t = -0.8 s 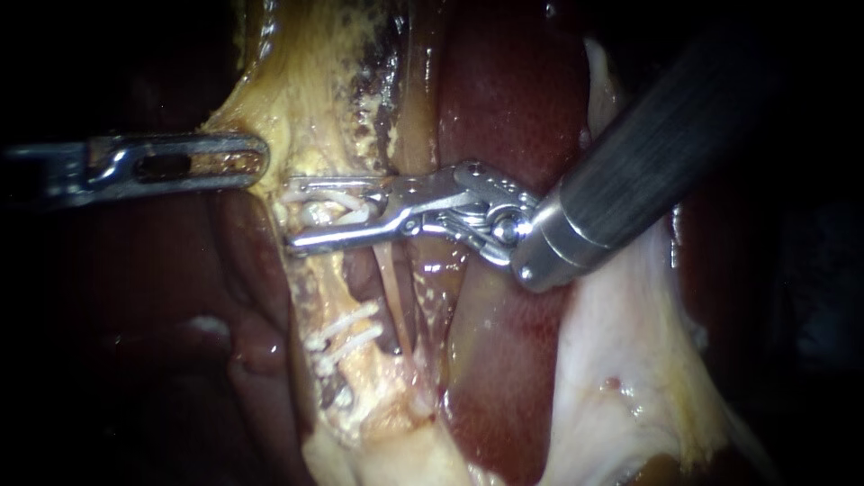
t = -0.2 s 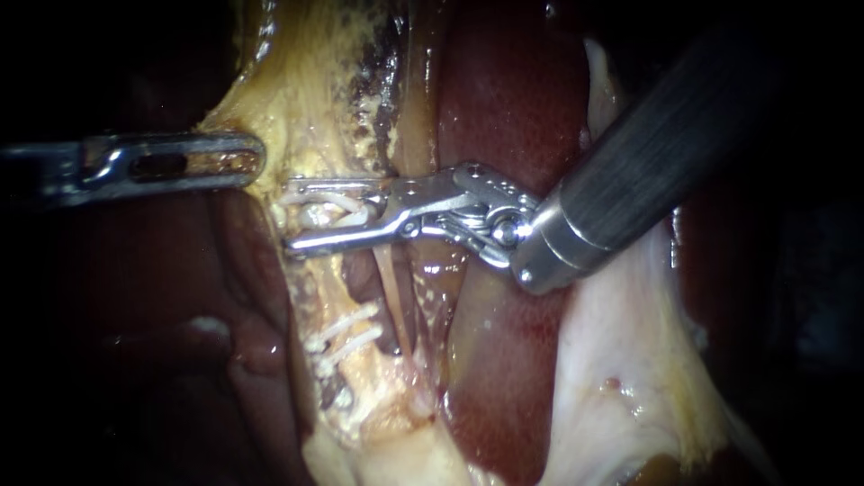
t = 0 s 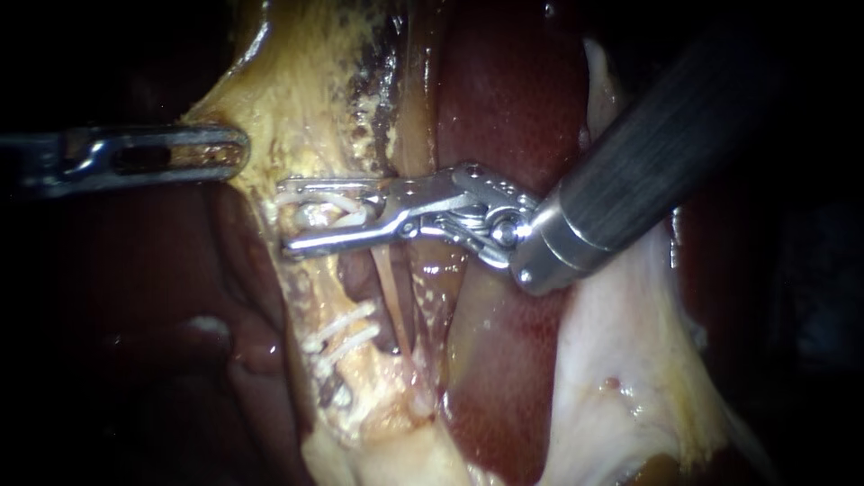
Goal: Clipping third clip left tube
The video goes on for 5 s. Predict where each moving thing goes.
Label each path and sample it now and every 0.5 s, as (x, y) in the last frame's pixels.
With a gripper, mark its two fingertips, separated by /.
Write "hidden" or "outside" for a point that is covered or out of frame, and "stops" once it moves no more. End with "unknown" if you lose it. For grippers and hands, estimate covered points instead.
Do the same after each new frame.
white surgical clip: (324, 216) (352, 219) (364, 250) (377, 282) (359, 297) (347, 315) (321, 318) (295, 321) (270, 311) (277, 258) (272, 256)
yellow gallbladder with duct: (321, 149) (312, 143) (310, 144) (309, 144) (309, 144) (309, 144) (308, 144) (306, 144) (305, 143) stops
left gripper: (248, 147)/(246, 161) (227, 136)/(224, 150) (223, 138)/(221, 151) (220, 139)/(217, 153) (220, 139)/(217, 153) (220, 139)/(217, 153) (221, 136)/(218, 150) (222, 133)/(219, 147) stops
right gripper: (278, 186)/(283, 250) (305, 194)/(313, 254) (321, 232)/(330, 286) (337, 269)/(347, 317) (333, 274)/(319, 336) (325, 293)/(306, 358) (288, 301)/(281, 358) (251, 308)/(255, 358) (219, 300)/(230, 344) (230, 246)/(237, 280) (228, 249)/(229, 267)

